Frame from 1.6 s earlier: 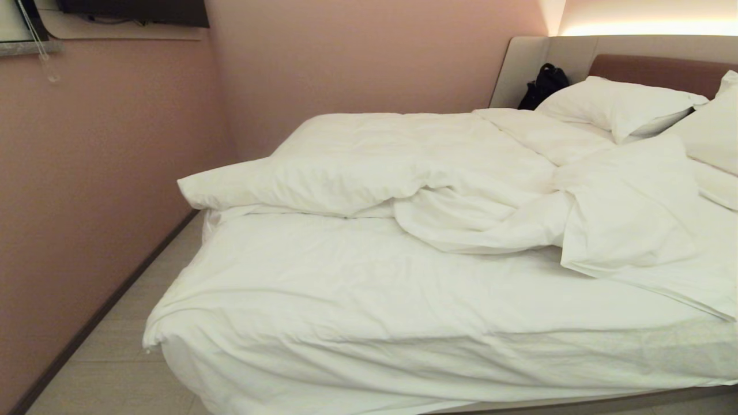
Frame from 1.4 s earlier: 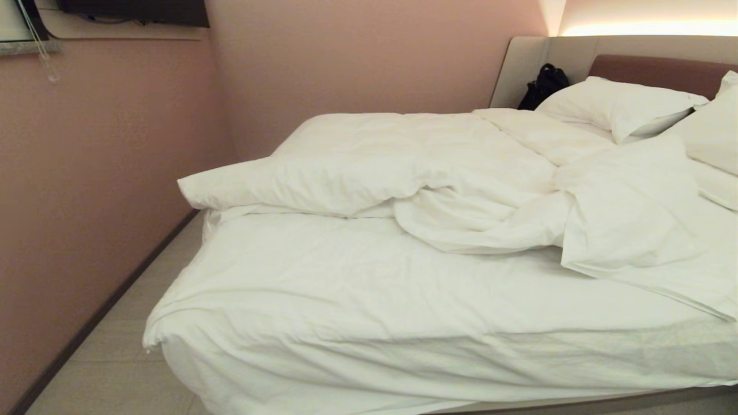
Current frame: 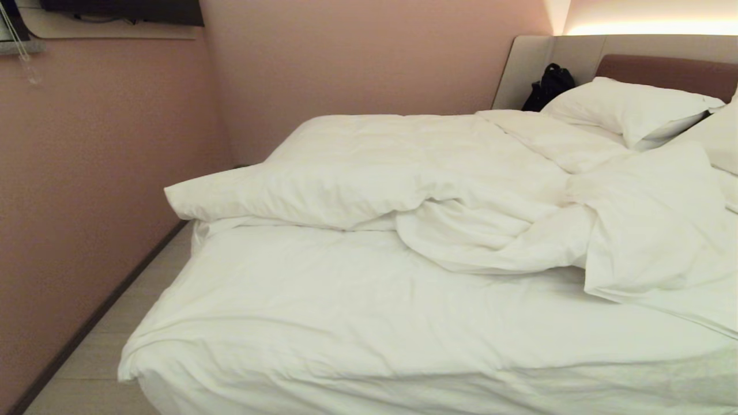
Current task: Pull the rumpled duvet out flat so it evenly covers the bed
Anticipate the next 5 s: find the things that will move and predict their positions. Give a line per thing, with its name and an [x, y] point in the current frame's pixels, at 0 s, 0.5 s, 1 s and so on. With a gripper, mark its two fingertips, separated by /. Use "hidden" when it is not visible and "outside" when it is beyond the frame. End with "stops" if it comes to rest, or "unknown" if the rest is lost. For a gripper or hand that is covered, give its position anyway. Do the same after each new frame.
left gripper: outside outside outside outside outside outside [139, 233]/[143, 238] [199, 213]/[204, 217] [253, 197]/[258, 200] [265, 202]/[271, 204] [269, 198]/[275, 200]

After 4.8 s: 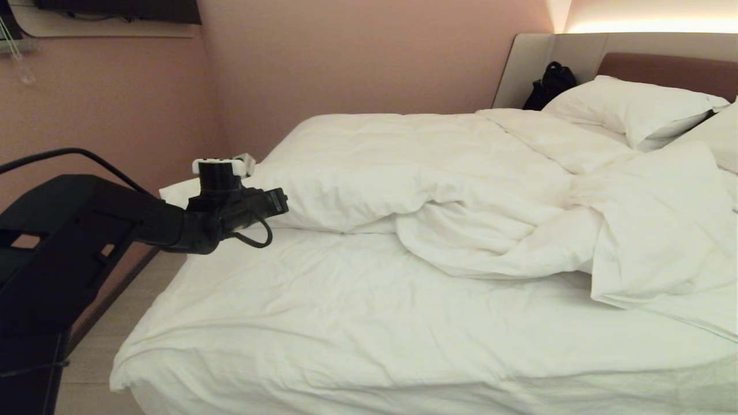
left gripper: [268, 197]/[273, 199] [271, 200]/[278, 202] [267, 200]/[289, 202] [263, 200]/[300, 202] [258, 199]/[311, 203] [264, 204]/[315, 208] [269, 209]/[318, 213] [278, 210]/[306, 213] [285, 209]/[291, 210] [276, 197]/[282, 198] [252, 175]/[258, 176]

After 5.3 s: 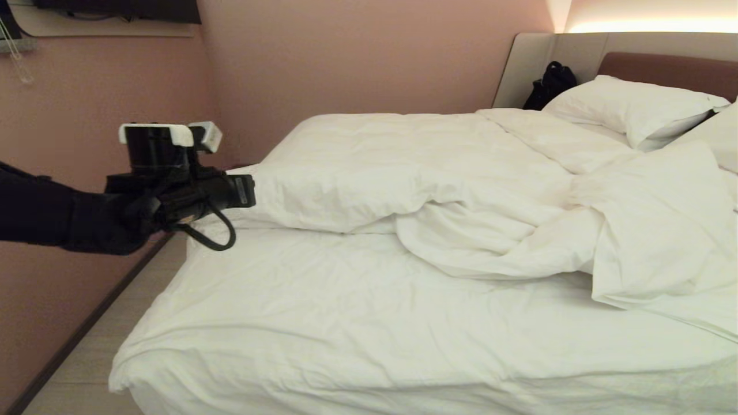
left gripper: [226, 179]/[232, 180] [170, 217]/[174, 220] outside outside outside outside outside outside outside outside outside

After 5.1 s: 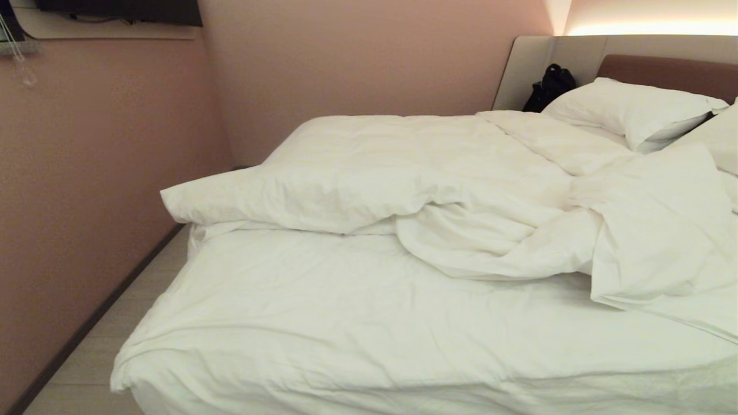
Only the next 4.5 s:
right gripper: outside outside outside outside outside [592, 240]/[595, 236] [570, 286]/[573, 282] [554, 300]/[561, 294] [545, 304]/[583, 282] [534, 298]/[576, 273]

